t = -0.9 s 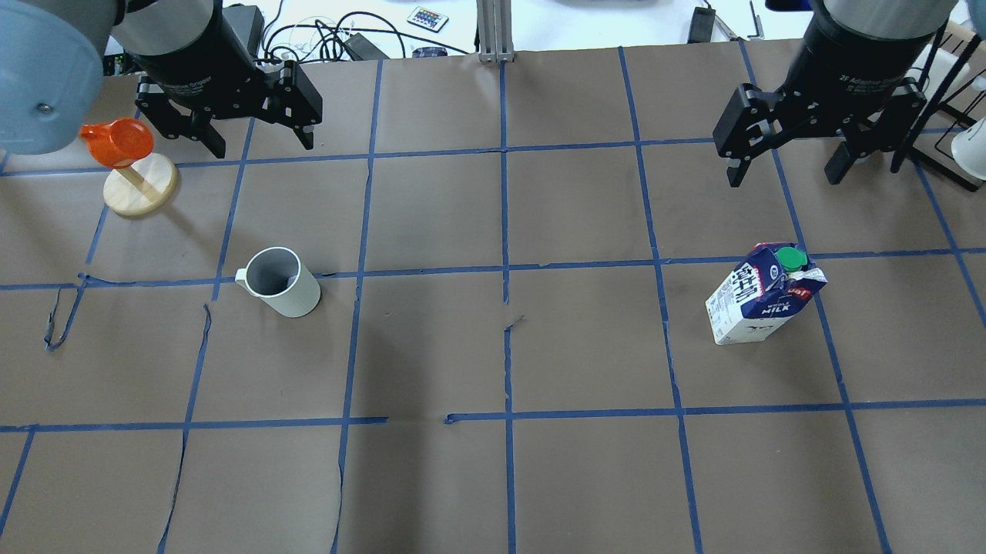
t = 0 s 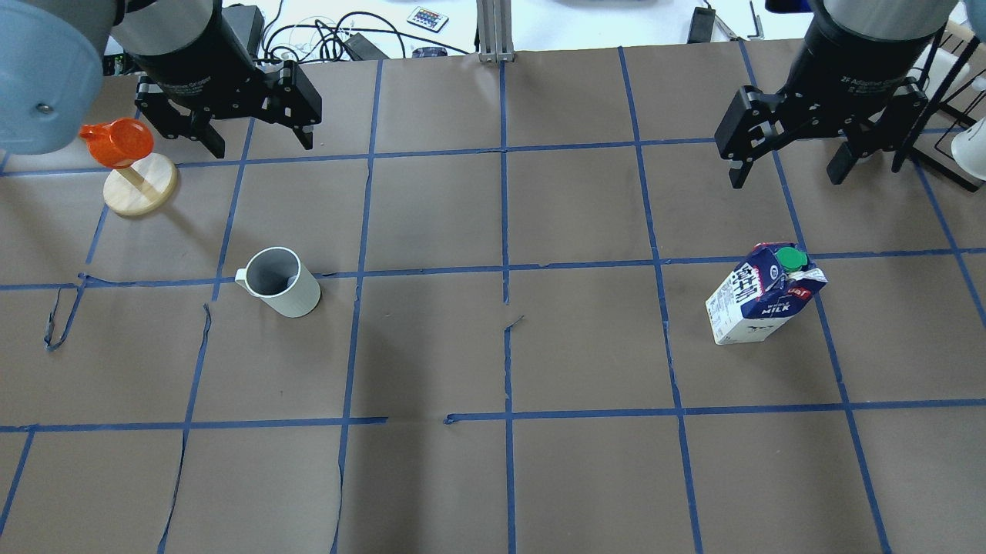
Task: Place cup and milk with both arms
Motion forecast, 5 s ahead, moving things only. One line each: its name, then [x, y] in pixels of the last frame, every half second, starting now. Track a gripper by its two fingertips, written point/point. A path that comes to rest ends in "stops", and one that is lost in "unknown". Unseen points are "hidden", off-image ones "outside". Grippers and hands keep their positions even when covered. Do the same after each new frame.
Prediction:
white mug: [280, 282] [280, 282] [280, 282] [280, 282] [280, 282] [280, 282] [280, 282] [280, 281] [274, 277] [327, 270] [411, 283]
robot's left gripper: [226, 151]/[306, 142] [218, 150]/[297, 139] [215, 150]/[294, 139] [215, 152]/[295, 141] [225, 176]/[302, 166] [249, 228]/[316, 229] [273, 272]/[328, 282] [291, 286]/[318, 292] [294, 278]/[297, 279] [346, 264]/[349, 264] [469, 286]/[472, 285]
robot's right gripper: [736, 179]/[827, 175] [737, 179]/[828, 174] [738, 178]/[829, 174] [738, 178]/[829, 173] [760, 174]/[848, 169] [773, 195]/[849, 183] [772, 235]/[841, 225] [769, 240]/[839, 236] [756, 249]/[824, 248] [752, 260]/[817, 259] [763, 263]/[803, 263]

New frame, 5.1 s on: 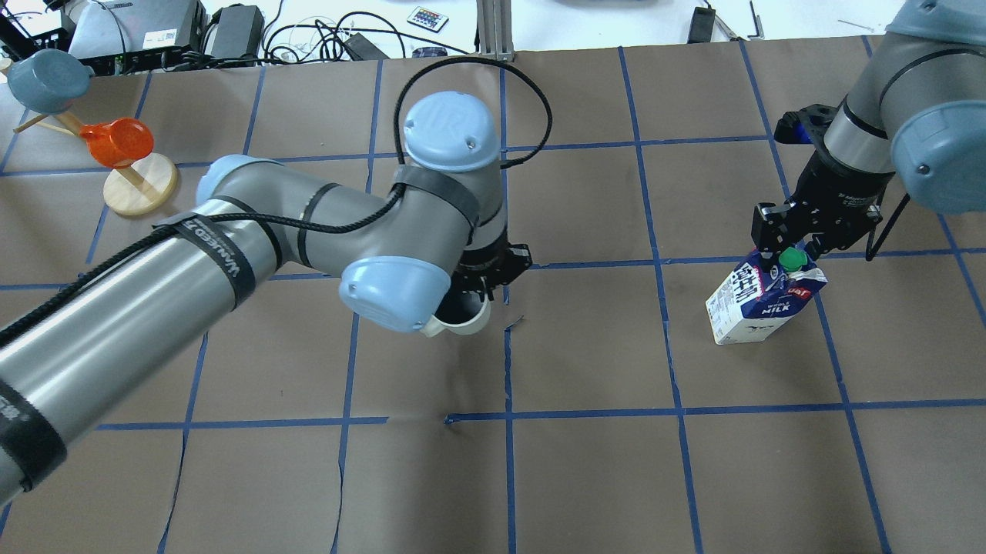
white mug: [458, 302] [504, 343] stops
blue and white milk carton with green cap: [763, 294] [768, 282] [772, 263] [735, 270] [698, 277] [632, 292] [603, 305] [584, 316] stops
robot's left gripper: [499, 304]/[502, 303] [532, 337]/[535, 336] [514, 326]/[547, 313] [442, 244]/[502, 221] [325, 209]/[395, 194] [249, 213]/[324, 200] [225, 217]/[301, 210] stops
robot's right gripper: [768, 263]/[798, 262] [778, 242]/[806, 241] [779, 231]/[807, 230] [765, 232]/[793, 231] [699, 245]/[728, 244] [632, 261]/[661, 263] [587, 280]/[616, 282] [575, 292]/[603, 294] [573, 294]/[603, 296] [563, 267]/[630, 272] [592, 229]/[665, 231]

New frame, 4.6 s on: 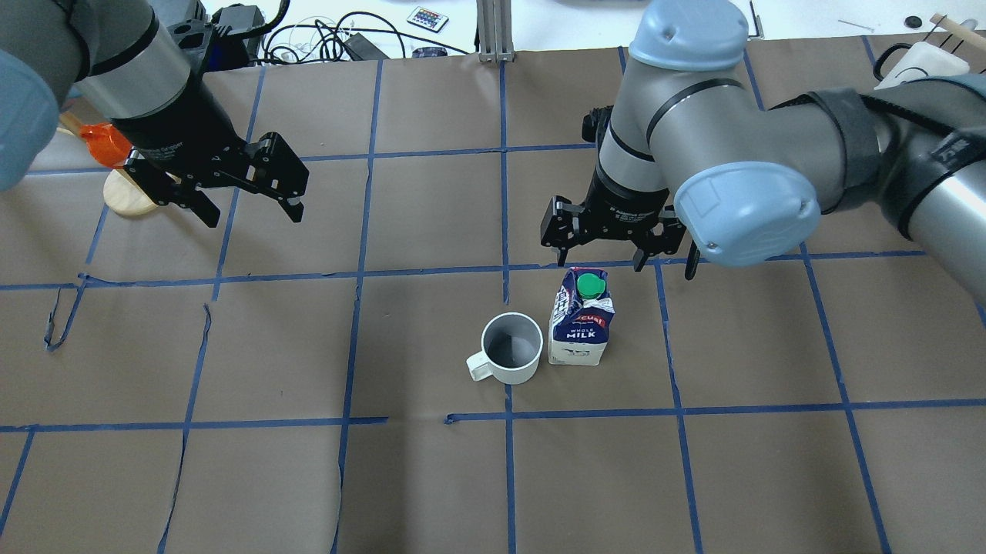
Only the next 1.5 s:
robot's right gripper: [565, 260]/[634, 265] [597, 225]/[672, 227] [661, 208]/[741, 204] [700, 202]/[783, 194]

